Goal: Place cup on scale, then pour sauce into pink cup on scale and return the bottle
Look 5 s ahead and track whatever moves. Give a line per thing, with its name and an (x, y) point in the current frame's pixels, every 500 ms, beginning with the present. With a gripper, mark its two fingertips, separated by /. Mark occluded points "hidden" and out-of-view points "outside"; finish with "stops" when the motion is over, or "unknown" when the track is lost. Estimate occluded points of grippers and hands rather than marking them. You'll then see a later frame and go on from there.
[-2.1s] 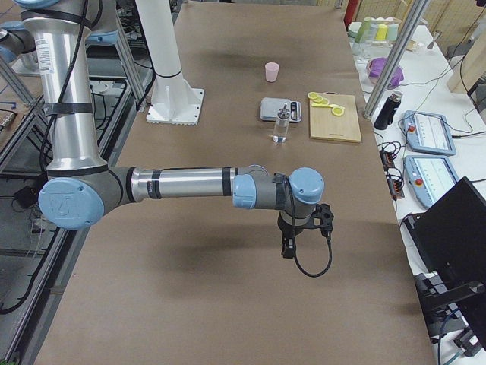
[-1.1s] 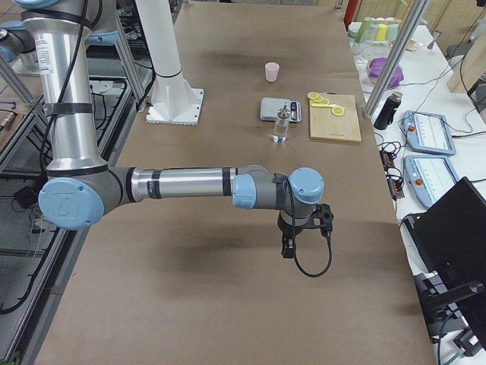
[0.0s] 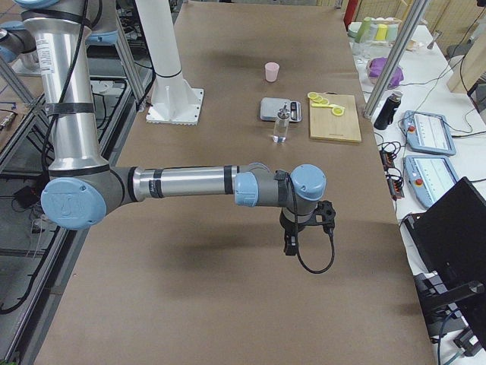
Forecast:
pink plastic cup: (272, 72) (272, 72) (272, 72) (272, 72) (272, 72) (272, 72) (272, 72) (272, 72) (273, 72) (280, 69) (283, 85)
robot's left gripper: outside/(275, 2) outside/(275, 2) outside/(284, 4) (286, 26)/(289, 32) (278, 47)/(281, 55) (274, 58)/(276, 67) (273, 61)/(276, 69) (273, 63)/(275, 69) (272, 67)/(272, 68) (278, 64)/(278, 64) (282, 81)/(282, 82)
robot's right gripper: (286, 224)/(287, 250) (286, 224)/(288, 250) (286, 222)/(288, 248) (287, 219)/(289, 245) (287, 217)/(290, 243) (287, 216)/(290, 242) (287, 216)/(290, 241) (287, 216)/(290, 241) (287, 215)/(289, 241) (288, 208)/(291, 233) (288, 202)/(292, 227)

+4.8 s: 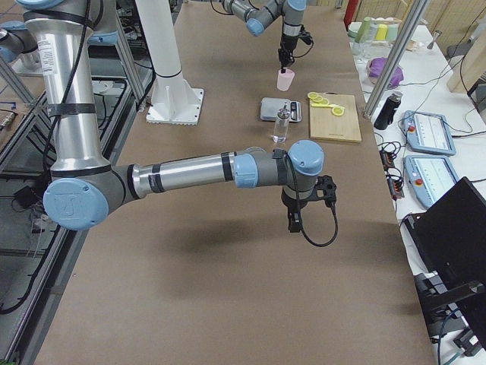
pink plastic cup: (285, 80) (280, 95) (279, 97) stops
robot's left gripper: (283, 75)/(283, 75) (278, 91)/(278, 91) (275, 94)/(276, 94) (281, 78)/(286, 84) (288, 44)/(294, 51) (295, 22)/(300, 30) (294, 20)/(299, 27) stops
robot's right gripper: (288, 203)/(291, 228) (288, 201)/(292, 226) (289, 199)/(293, 224) (297, 175)/(303, 199) (299, 139)/(311, 158) (288, 115)/(297, 133) (264, 108)/(268, 126) (246, 120)/(249, 136) (249, 120)/(252, 134) (255, 120)/(259, 134) (263, 122)/(269, 134)

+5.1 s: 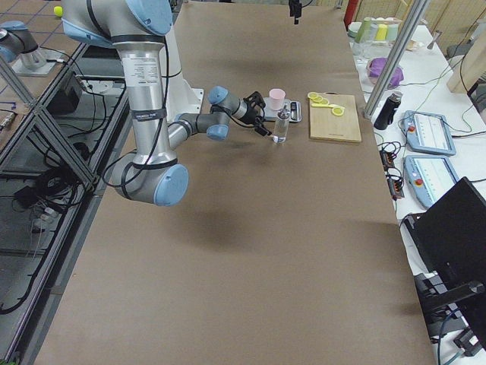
clear glass sauce bottle: (282, 125) (282, 125) (282, 125) (282, 125) (283, 125) (284, 124) (285, 123) (283, 114) (281, 106) (279, 104) (283, 105)
robot's right gripper: (264, 122)/(270, 134) (270, 122)/(276, 134) (274, 121)/(280, 133) (276, 122)/(282, 134) (279, 122)/(284, 134) (280, 122)/(285, 133) (285, 119)/(289, 128) (288, 113)/(293, 120) (279, 106)/(284, 106) (279, 107)/(284, 101) (284, 112)/(289, 103)

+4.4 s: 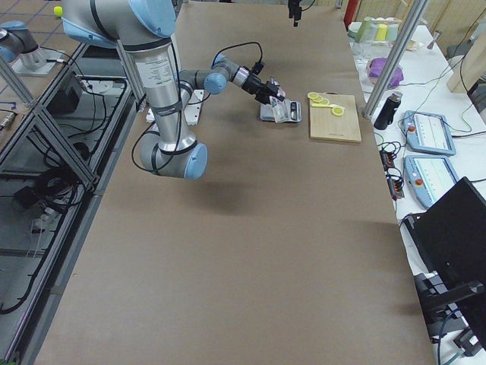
clear glass sauce bottle: (278, 104) (282, 105) (287, 106) (291, 106) (293, 104) (294, 101) (297, 105) (300, 110) (301, 116) (297, 127) (296, 130)
robot's right gripper: (278, 106)/(283, 101) (283, 112)/(288, 104) (288, 112)/(293, 101) (293, 111)/(298, 99) (296, 111)/(300, 99) (297, 106)/(301, 94) (294, 110)/(298, 99) (297, 110)/(302, 105) (302, 120)/(307, 122) (299, 124)/(300, 132) (299, 131)/(298, 141)

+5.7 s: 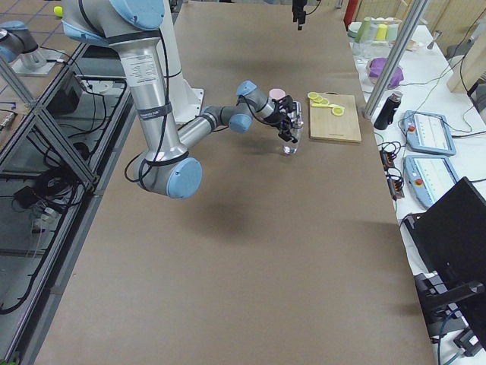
robot's left gripper: (295, 25)/(299, 32) (295, 25)/(300, 32) (295, 25)/(300, 33) (296, 26)/(300, 34) (296, 26)/(300, 34) (296, 26)/(300, 34) (296, 26)/(300, 34) (296, 26)/(300, 34) (297, 27)/(300, 34) (300, 14)/(302, 22) outside
robot's right gripper: (296, 133)/(296, 142) (294, 132)/(296, 141) (292, 125)/(295, 134) (293, 124)/(298, 133) (296, 129)/(302, 138) (296, 129)/(302, 138) (293, 126)/(302, 139) (282, 132)/(291, 145) (276, 131)/(283, 147) (291, 155)/(300, 174) (299, 206)/(305, 230)

